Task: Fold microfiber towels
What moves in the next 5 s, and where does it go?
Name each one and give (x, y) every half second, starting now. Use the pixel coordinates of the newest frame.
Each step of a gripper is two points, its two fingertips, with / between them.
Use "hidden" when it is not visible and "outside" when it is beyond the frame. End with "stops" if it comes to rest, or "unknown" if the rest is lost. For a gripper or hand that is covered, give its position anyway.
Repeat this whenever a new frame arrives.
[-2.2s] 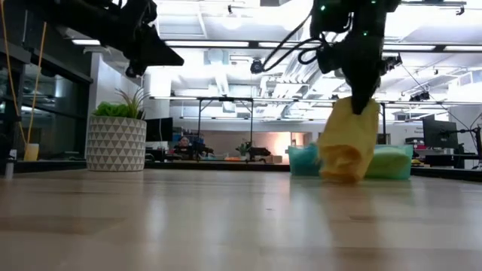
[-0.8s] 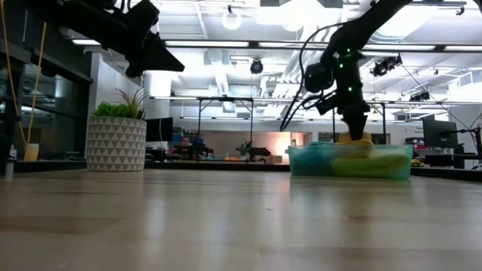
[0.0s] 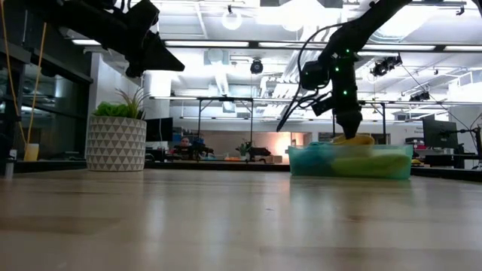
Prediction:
robot's left gripper: (183, 56)/(183, 56) (183, 56)/(183, 56) (183, 56)/(183, 56) (183, 56)/(183, 56) (183, 56)/(183, 56) (189, 36)/(189, 36) (163, 8)/(163, 8) outside (123, 29)/(123, 29) (121, 47)/(121, 47) (121, 47)/(121, 47)
robot's right gripper: (350, 143)/(350, 140) (359, 135)/(361, 131) (344, 129)/(345, 129) (350, 151)/(350, 151) (346, 136)/(346, 136) (285, 74)/(285, 74) (274, 33)/(274, 33) outside outside outside (351, 12)/(351, 12)

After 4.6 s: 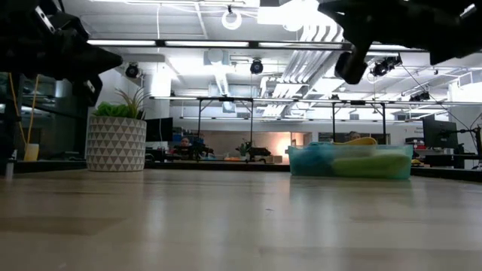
robot's right gripper: (317, 7)/(317, 7) (361, 18)/(361, 18) (395, 12)/(395, 12) (396, 45)/(396, 45) (396, 56)/(396, 56) stops

